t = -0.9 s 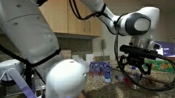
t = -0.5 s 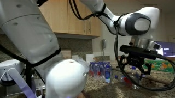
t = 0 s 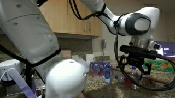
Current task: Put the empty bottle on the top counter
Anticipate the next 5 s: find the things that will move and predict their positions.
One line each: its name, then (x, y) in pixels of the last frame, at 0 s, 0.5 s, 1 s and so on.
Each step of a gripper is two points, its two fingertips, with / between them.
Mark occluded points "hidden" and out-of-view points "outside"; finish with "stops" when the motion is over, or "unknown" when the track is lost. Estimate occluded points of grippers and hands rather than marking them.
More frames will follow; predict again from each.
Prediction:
empty plastic bottle with blue cap and label: (108, 74) (108, 74) (108, 74) (108, 74) (108, 74) (108, 74) (108, 74) (109, 74) (109, 73) (111, 69) (114, 63)
gripper: (140, 79)/(123, 72) (140, 79)/(123, 72) (121, 75)/(109, 70) (110, 61)/(101, 61) (113, 65)/(105, 65) (115, 67)/(107, 66) (114, 69)/(105, 68) (112, 70)/(106, 69) (110, 68)/(107, 68) (112, 64)/(108, 65) (115, 57)/(111, 57)

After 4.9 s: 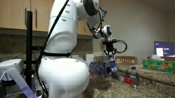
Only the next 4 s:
empty plastic bottle with blue cap and label: (113, 64) (117, 59) (118, 60) stops
gripper: (113, 59)/(110, 59) (118, 55)/(115, 55) (119, 55)/(116, 55) (119, 56)/(116, 56) (120, 56)/(117, 56) (121, 56)/(116, 56) (123, 53)/(116, 53) (125, 47)/(118, 47) (126, 40)/(119, 42)

